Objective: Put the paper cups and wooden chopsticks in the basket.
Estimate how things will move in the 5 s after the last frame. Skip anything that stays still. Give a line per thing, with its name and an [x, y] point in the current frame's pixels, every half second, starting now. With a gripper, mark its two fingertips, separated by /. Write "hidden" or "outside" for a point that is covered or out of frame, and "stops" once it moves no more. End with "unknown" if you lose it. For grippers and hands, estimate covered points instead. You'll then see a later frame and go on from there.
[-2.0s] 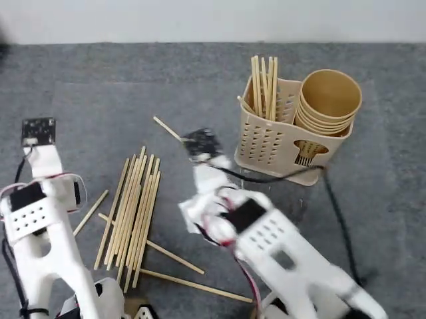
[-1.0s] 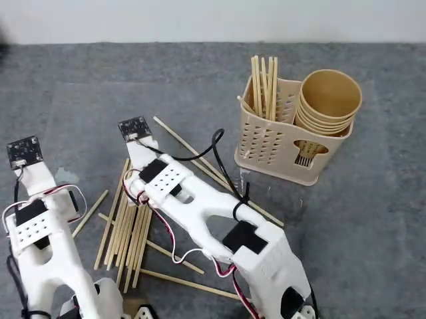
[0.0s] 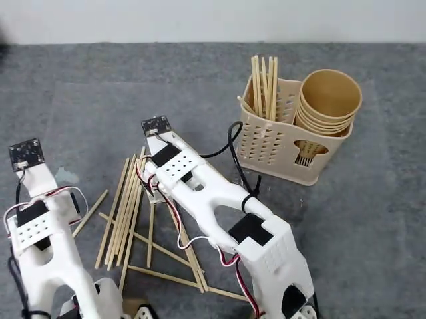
wooden chopstick: [181, 236] [190, 233] [188, 232] [191, 239] [201, 207] [208, 168] [208, 105] [251, 64] [282, 67] [273, 92] [270, 102]
wooden chopstick: [173, 219] [177, 219] [181, 218] [182, 221] [190, 185] [196, 142] [202, 80] [253, 45] [288, 47] [279, 93] [274, 122]
wooden chopstick: [179, 237] [182, 239] [186, 236] [173, 250] [183, 223] [190, 203] [184, 209] stops
wooden chopstick: [190, 284] [190, 284] [189, 285] [182, 303] [186, 297] [187, 294] [182, 302] stops
right gripper: [158, 189]/[165, 185] [160, 195]/[169, 190] [168, 193]/[176, 189] [171, 198]/[178, 194] [181, 166]/[188, 163] [188, 129]/[196, 125] [197, 69]/[206, 66] [251, 26]/[261, 24] [288, 25]/[303, 24] [273, 62]/[292, 60] [243, 138]/[257, 135]

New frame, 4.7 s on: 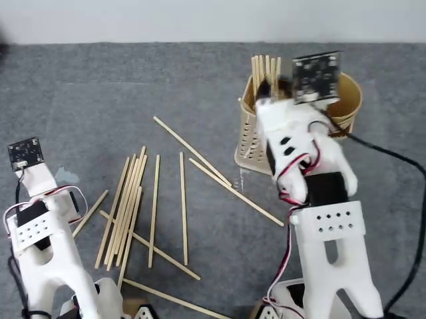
wooden chopstick: [132, 211] [132, 211] [132, 211] [132, 211] [131, 211] [127, 207] [124, 192] [123, 181] [135, 185] [146, 188] [148, 189]
wooden chopstick: [130, 201] [130, 201] [130, 201] [130, 201] [129, 201] [126, 197] [125, 184] [129, 163] [157, 116] [185, 69] [245, 57]
wooden chopstick: [123, 215] [123, 215] [123, 215] [123, 215] [123, 215] [119, 214] [111, 213] [105, 212] stops
wooden chopstick: [120, 209] [120, 209] [120, 209] [120, 209] [120, 209] [116, 208] [112, 202] [109, 198] stops
wooden chopstick: [112, 213] [112, 213] [112, 213] [112, 213] [111, 213] [103, 209] [81, 199] [64, 190] stops
wooden chopstick: [69, 242] [69, 242] [69, 242] [69, 242] [69, 242] [68, 242] [64, 240] [61, 239] stops
left gripper: [68, 211]/[75, 209] [68, 211]/[75, 209] [88, 191]/[101, 193] [103, 168]/[126, 174] [115, 166]/[141, 172] [124, 164]/[140, 168] [131, 158]/[142, 161] [142, 141]/[149, 143] [168, 79]/[176, 81] [193, 18]/[204, 19] [245, 1]/[254, 1]
right gripper: [265, 79]/[282, 77] [228, 178]/[240, 174] [234, 191]/[245, 187] [236, 193]/[246, 189] stops

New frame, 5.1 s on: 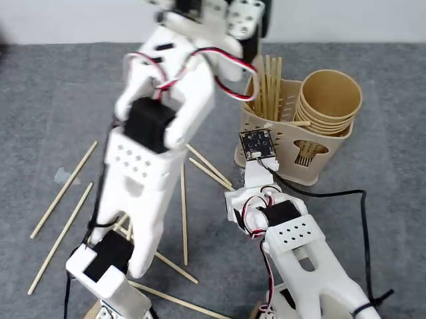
wooden chopstick: [258, 56] [255, 103] [248, 121] stops
wooden chopstick: [104, 214] [104, 214] [104, 214] [104, 214] [104, 214] [101, 213] [96, 211] [118, 184] [180, 119] [239, 64] [277, 64]
wooden chopstick: [61, 239] [61, 239] [61, 239] [61, 239] [61, 239] [57, 236] [50, 232] [48, 231] [52, 233] stops
left gripper: [256, 0]/[266, 0] [269, 5]/[291, 12] [168, 19]/[191, 27] [142, 82]/[167, 90] [117, 144]/[143, 153] [114, 169]/[135, 176] [125, 169]/[137, 174] [154, 139]/[161, 143] [209, 66]/[217, 69] [261, 6]/[270, 10] [292, 5]/[302, 10]

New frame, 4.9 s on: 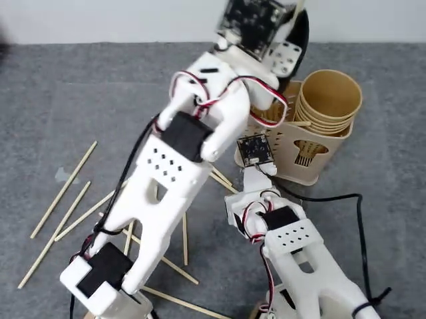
wooden chopstick: [192, 152] [192, 152] [192, 152] [192, 152] [192, 152] [192, 152] [191, 155] [191, 157] [186, 143] [176, 105] [219, 75]
wooden chopstick: [236, 192] [236, 192] [236, 192] [236, 192] [236, 192] [234, 193] [229, 195] [223, 197] [217, 188] [210, 163] [238, 124]
wooden chopstick: [150, 189] [150, 189] [150, 189] [150, 189] [150, 189] [149, 191] [147, 194] [146, 197] stops
wooden chopstick: [278, 56] [272, 96] [274, 110] [276, 116] stops
left gripper: [296, 5]/[305, 9] [276, 5]/[290, 11] [165, 49]/[176, 53] [93, 109]/[103, 111] [83, 171]/[93, 171] [91, 206]/[100, 206] [93, 210]/[102, 210] [94, 214]/[103, 214] stops
right gripper: [235, 197]/[246, 193] [235, 197]/[246, 193] [235, 197]/[246, 193] [224, 196]/[236, 191] [204, 187]/[220, 178] [191, 177]/[210, 167] [193, 174]/[207, 166] [194, 171]/[203, 165] [193, 157]/[199, 153] [188, 128]/[195, 124] [225, 79]/[235, 75]

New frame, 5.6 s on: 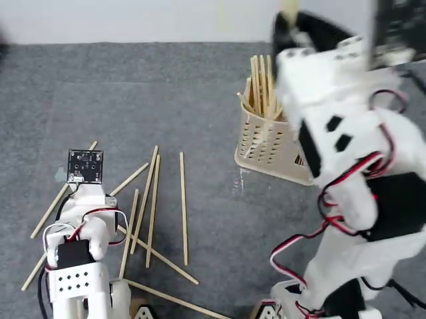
wooden chopstick: [285, 40] [284, 39] [285, 43] [287, 54] [290, 65] [291, 70] stops
wooden chopstick: [283, 73] [284, 67] [282, 69] [273, 83] [265, 97] [262, 103] stops
wooden chopstick: [154, 211] [154, 211] [154, 211] [154, 211] [154, 211] [154, 211] [154, 211] [154, 211] [154, 211] [154, 211] [163, 213]
wooden chopstick: [144, 199] [144, 199] [144, 199] [144, 199] [144, 199] [144, 199] [144, 199] [144, 199] [144, 199] [144, 199] [155, 202]
wooden chopstick: [273, 122] [273, 122] [273, 124] [274, 127] [275, 130] stops
left gripper: [95, 216]/[104, 216] [95, 216]/[104, 216] [95, 216]/[104, 216] [95, 216]/[104, 216] [95, 216]/[104, 216] [86, 216]/[95, 215] [77, 216]/[86, 214] stops
right gripper: [281, 13]/[298, 11] [290, 5]/[304, 4] [289, 11]/[302, 11] [271, 40]/[290, 37] [254, 68]/[277, 63] [217, 140]/[238, 133] [172, 191]/[191, 180] [150, 197]/[170, 185] [144, 191]/[165, 179] [143, 186]/[163, 175] [151, 187]/[165, 179]

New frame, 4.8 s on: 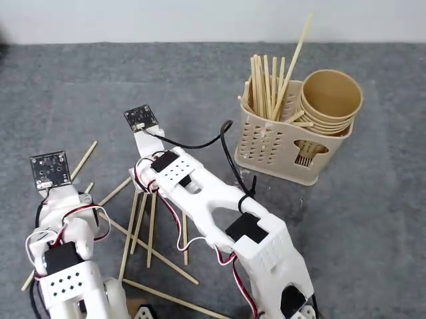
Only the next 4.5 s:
wooden chopstick: [184, 209] [188, 208] [194, 207] stops
wooden chopstick: [154, 211] [176, 216] [189, 211] [216, 156] [258, 102] [290, 66] [279, 103] [273, 118] stops
wooden chopstick: [144, 199] [170, 205] [182, 199] [207, 141] [256, 86] [294, 48] [283, 92] [278, 113] stops
right gripper: [145, 187]/[164, 176] [159, 187]/[166, 183] [168, 175]/[176, 171] [198, 122]/[207, 118] [253, 64]/[263, 62] [294, 28]/[304, 27] [266, 75]/[281, 72] [239, 142]/[257, 138] [225, 184]/[241, 180] [215, 199]/[231, 194]

